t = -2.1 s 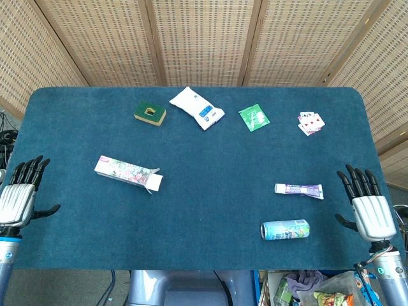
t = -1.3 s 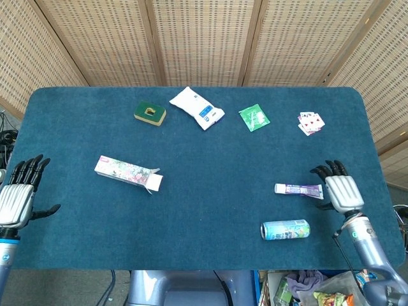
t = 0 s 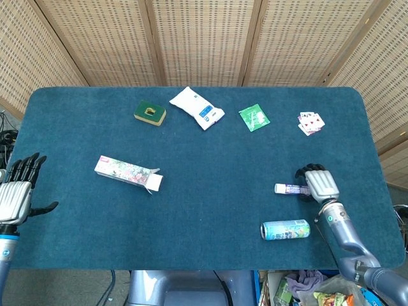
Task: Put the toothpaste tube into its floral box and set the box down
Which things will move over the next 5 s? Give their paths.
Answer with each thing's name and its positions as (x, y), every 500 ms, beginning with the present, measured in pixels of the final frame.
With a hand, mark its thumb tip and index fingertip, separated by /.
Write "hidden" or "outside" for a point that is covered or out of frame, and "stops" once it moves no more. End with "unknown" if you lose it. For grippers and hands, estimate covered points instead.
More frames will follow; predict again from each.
purple toothpaste tube: (299, 190) (300, 187) (299, 185) (302, 185) (307, 185) (310, 184) (310, 183) (310, 183) (308, 180) (305, 175) (303, 175)
floral toothpaste box: (127, 173) (127, 173) (127, 173) (127, 173) (127, 173) (127, 173) (125, 175) (133, 166) (165, 159) (209, 157) (232, 161)
left robot hand: (58, 203)/(47, 156) (57, 202)/(46, 156) (65, 196)/(60, 150) (89, 189)/(98, 148) (119, 187)/(140, 152) (126, 187)/(145, 159) (125, 185)/(139, 164) (131, 177)/(147, 156) (162, 170)/(180, 150) (205, 168)/(227, 148) (231, 172)/(251, 152)
right robot hand: (301, 197)/(296, 177) (301, 194)/(296, 180) (299, 191)/(296, 179) (302, 191)/(300, 179) (307, 191)/(305, 179) (309, 189)/(307, 178) (309, 189)/(308, 177) (309, 189)/(308, 177) (308, 186)/(306, 174) (306, 181)/(303, 169) (304, 182)/(301, 169)

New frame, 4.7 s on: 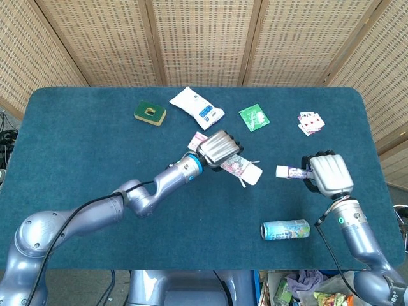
purple toothpaste tube: (305, 173) (302, 177) (299, 177) (295, 178) (292, 179) (302, 179) (313, 174) hidden hidden hidden hidden
floral toothpaste box: (224, 159) (238, 163) (243, 165) (250, 168) (257, 172) (270, 177) (276, 178) (278, 173) (279, 170) (250, 147) (215, 151)
left robot hand: (221, 170)/(242, 150) (237, 174)/(258, 154) (243, 176)/(262, 155) (249, 179)/(267, 156) (256, 184)/(272, 160) (266, 188)/(279, 164) (277, 188)/(283, 163) (280, 184)/(282, 159) (279, 180)/(281, 156) (250, 158)/(247, 132) (214, 163)/(216, 137)
right robot hand: (305, 180)/(303, 168) (303, 183)/(300, 170) (303, 183)/(299, 170) (301, 184)/(297, 170) (299, 186)/(294, 171) (298, 185)/(296, 165) (299, 181)/(297, 153) (310, 176)/(305, 137) (336, 174)/(333, 125) (374, 175)/(373, 126) (374, 185)/(380, 138)

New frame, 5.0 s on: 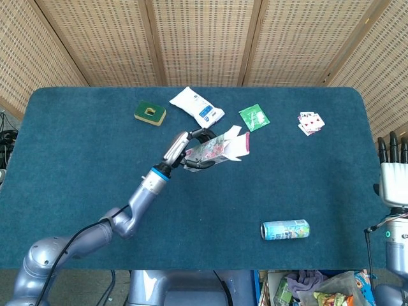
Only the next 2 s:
floral toothpaste box: (215, 151) (188, 167) (181, 171) stops
left robot hand: (214, 163)/(216, 137) (187, 176)/(192, 155) (182, 179)/(191, 153) (177, 176)/(188, 144) (155, 166)/(164, 131)
right robot hand: (374, 185)/(380, 138) (370, 188)/(377, 142) (371, 189)/(379, 143) (372, 191)/(381, 145) (366, 196)/(377, 151)

